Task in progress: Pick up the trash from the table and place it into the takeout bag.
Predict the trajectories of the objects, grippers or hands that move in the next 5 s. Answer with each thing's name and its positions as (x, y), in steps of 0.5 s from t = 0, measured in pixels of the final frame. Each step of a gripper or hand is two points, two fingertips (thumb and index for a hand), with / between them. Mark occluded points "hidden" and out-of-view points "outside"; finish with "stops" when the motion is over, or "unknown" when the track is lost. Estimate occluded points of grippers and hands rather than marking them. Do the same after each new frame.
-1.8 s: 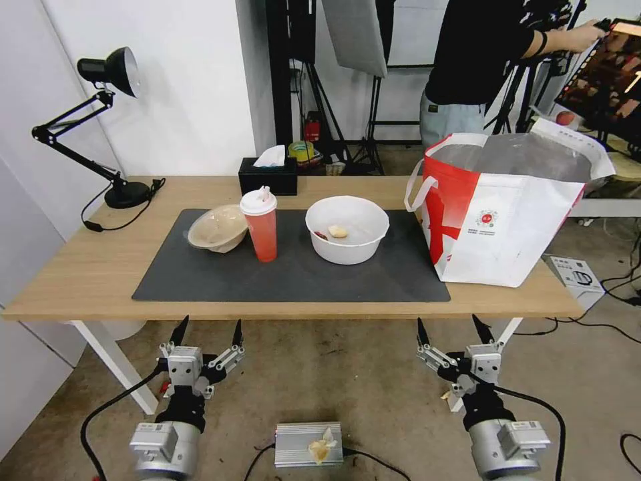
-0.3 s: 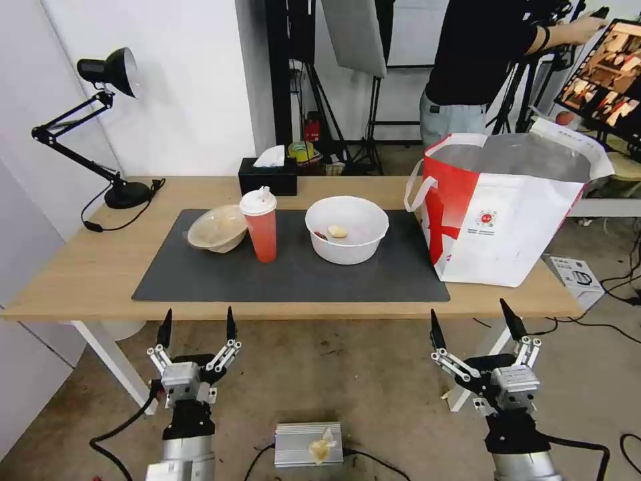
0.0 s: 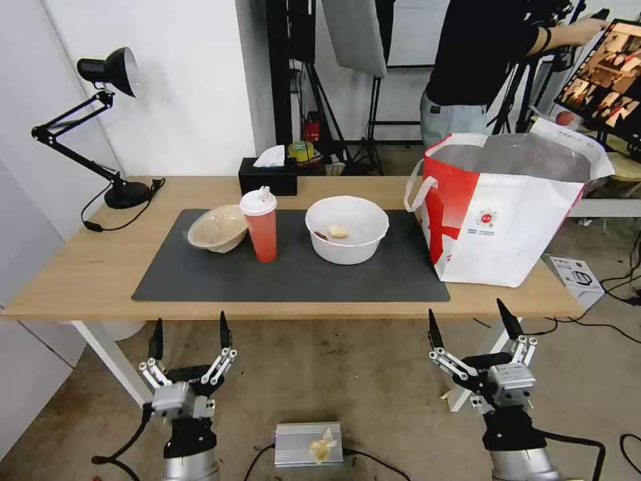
human hand: (593, 15)/(608, 24) (598, 16)/(613, 23) (607, 12)/(620, 16) (615, 9)/(627, 14) (623, 6)/(634, 12) (632, 3)/(639, 11) outside outside outside outside outside
robot's left gripper: (159, 324)/(223, 315) (166, 321)/(227, 317) (157, 321)/(217, 315) (147, 324)/(208, 316) (147, 329)/(208, 320) (145, 331)/(206, 322) (144, 335)/(206, 324) stops
robot's right gripper: (499, 301)/(431, 311) (472, 290)/(413, 305) (457, 255)/(404, 281) (447, 218)/(400, 254) (406, 211)/(376, 256) (375, 204)/(356, 252) (356, 209)/(347, 258) (349, 216)/(345, 262) (345, 225)/(346, 268) stops

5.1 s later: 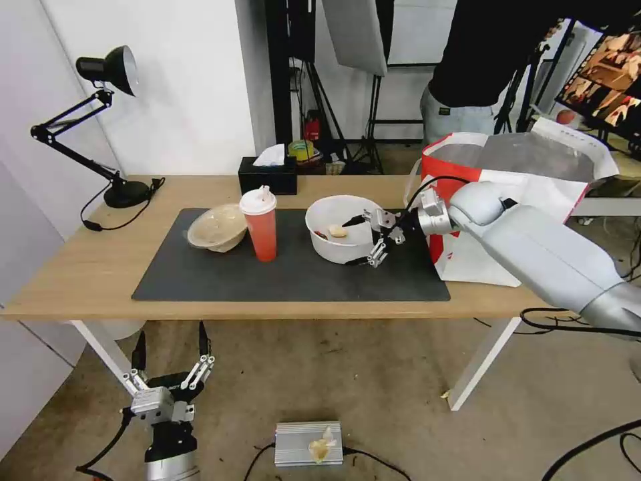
white plastic bowl: (347, 229) (347, 229) (345, 227) (345, 227) (343, 229) (347, 208) (347, 173) (347, 128) (367, 85) (402, 62) (454, 77)
robot's right gripper: (345, 226)/(348, 263) (346, 234)/(350, 264) (348, 250)/(349, 260) (349, 254)/(349, 255) (349, 245)/(349, 245) (353, 207)/(353, 208) (355, 174)/(355, 174) (354, 126)/(354, 126) (372, 74)/(372, 74) (414, 49)/(414, 50) (471, 70)/(471, 70)

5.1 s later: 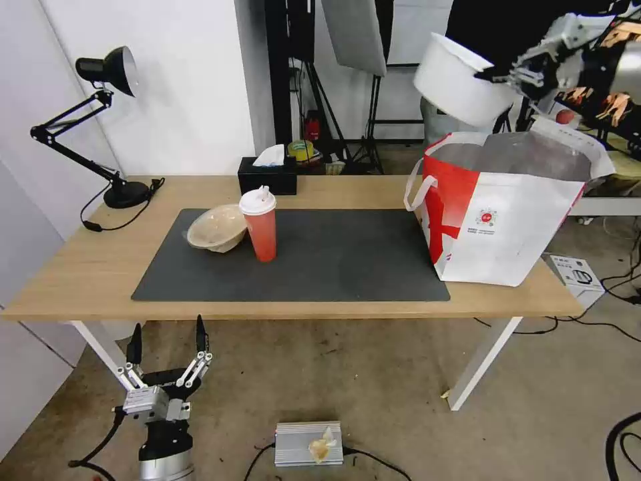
white plastic bowl: (465, 81) (493, 111) (501, 143) (499, 161) (497, 165) hidden hidden hidden hidden hidden hidden
human hand: outside outside outside outside outside outside outside outside (623, 1)/(637, 5) (597, 17)/(612, 25) (592, 26)/(605, 34)
robot's left gripper: (138, 328)/(200, 319) (146, 329)/(208, 321) (148, 330)/(210, 323) (148, 331)/(210, 323) (149, 331)/(211, 324) (149, 331)/(211, 324) (148, 330)/(210, 323) (147, 328)/(209, 320) (128, 339)/(194, 327) stops
robot's right gripper: (480, 74)/(480, 74) (508, 105)/(507, 105) (513, 142)/(513, 142) (507, 159)/(507, 159) (507, 146)/(501, 154) (521, 131)/(500, 158) (541, 99)/(507, 132) (513, 104)/(460, 121) (481, 181)/(427, 187) (474, 281)/(417, 282) (471, 314)/(413, 319)

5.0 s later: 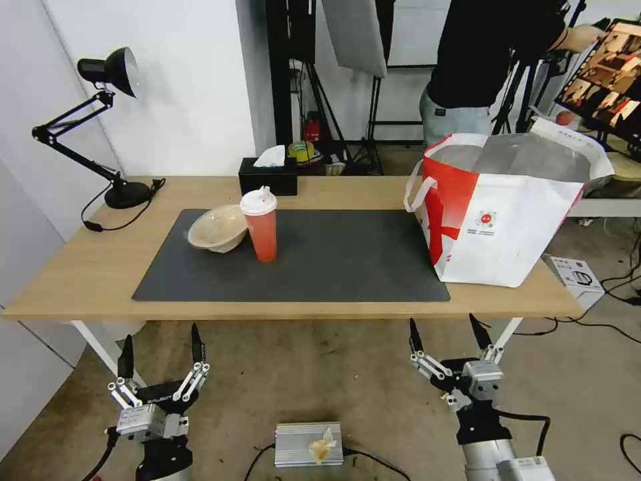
human hand: (592, 26)/(605, 34) (591, 26)/(604, 34) (591, 20)/(604, 28) (592, 13)/(605, 21) (598, 6)/(610, 12) (608, 3)/(621, 8) (615, 5)/(627, 10) (612, 10)/(623, 15) (608, 10)/(619, 15) (610, 10)/(622, 15) (616, 8)/(627, 14)
robot's left gripper: (128, 340)/(195, 328) (132, 343)/(197, 330) (133, 343)/(198, 330) (138, 344)/(203, 332) (134, 341)/(199, 328) (140, 337)/(205, 327) (143, 342)/(206, 332) (141, 343)/(205, 332) stops
robot's right gripper: (471, 314)/(413, 319) (466, 321)/(409, 327) (462, 320)/(406, 326) (390, 303)/(345, 337) (358, 275)/(321, 324) (358, 238)/(322, 278) (340, 221)/(305, 249) (327, 229)/(288, 253) (318, 226)/(274, 247) (308, 230)/(265, 246) (299, 220)/(257, 234)

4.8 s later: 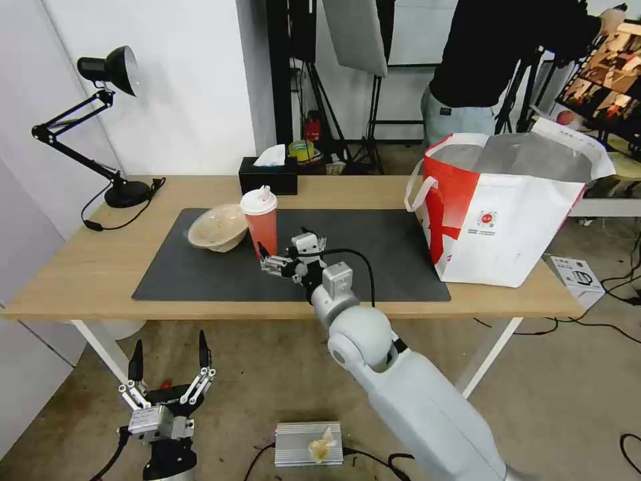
red cup with white lid: (261, 223) (261, 223) (261, 223) (261, 223) (261, 223) (261, 223) (262, 223) (265, 221) (268, 219) (272, 217) (272, 212)
human hand: (614, 9)/(626, 15) (618, 7)/(629, 12) (618, 8)/(629, 13) (620, 9)/(631, 15) (621, 11)/(632, 17) (623, 12)/(634, 19) (624, 12)/(635, 19) stops
robot's left gripper: (139, 345)/(203, 334) (136, 347)/(200, 335) (130, 351)/(196, 337) (127, 355)/(194, 340) (128, 359)/(195, 344) (133, 363)/(200, 348) (135, 364)/(203, 349) (122, 354)/(191, 342) (121, 346)/(189, 338) (128, 348)/(195, 340) (131, 350)/(198, 342)
robot's right gripper: (302, 228)/(259, 242) (292, 211)/(251, 224) (279, 212)/(238, 225) (277, 214)/(236, 227) (282, 217)/(242, 227) (287, 216)/(248, 225) (288, 214)/(250, 223) (288, 214)/(250, 223) (291, 212)/(254, 220) (290, 212)/(257, 219) (279, 213)/(265, 216)

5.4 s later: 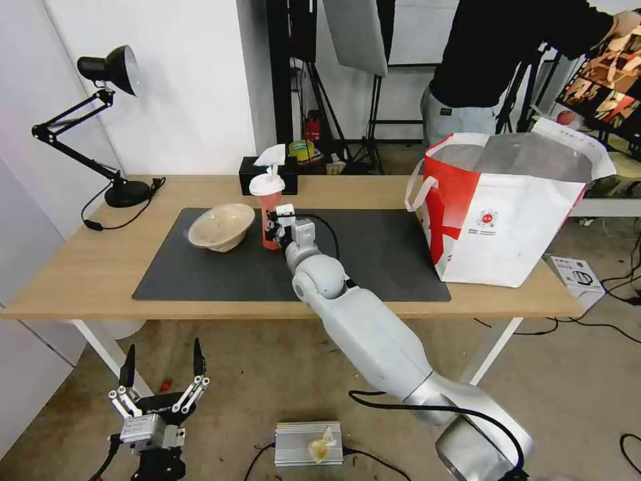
red cup with white lid: (269, 208) (275, 178) (301, 145) (354, 102) (416, 85) (479, 68) (524, 71) (527, 108) (511, 148) (504, 170) (507, 173)
robot's left gripper: (132, 350)/(198, 342) (121, 352)/(190, 341) (120, 349)/(188, 339) (123, 347)/(191, 337) (126, 344)/(194, 336) (122, 340)/(190, 331) (123, 341)/(191, 332) (124, 340)/(193, 331) (130, 339)/(198, 332) (132, 339)/(200, 332) (136, 339)/(203, 332)
robot's right gripper: (271, 211)/(269, 211) (274, 181)/(273, 181) (303, 149)/(301, 149) (353, 108)/(352, 109) (423, 52)/(422, 52) (487, 38)/(485, 38) (524, 78)/(522, 78) (524, 114)/(523, 114) (508, 153)/(507, 153) (501, 173)/(500, 173) (512, 177)/(511, 177)

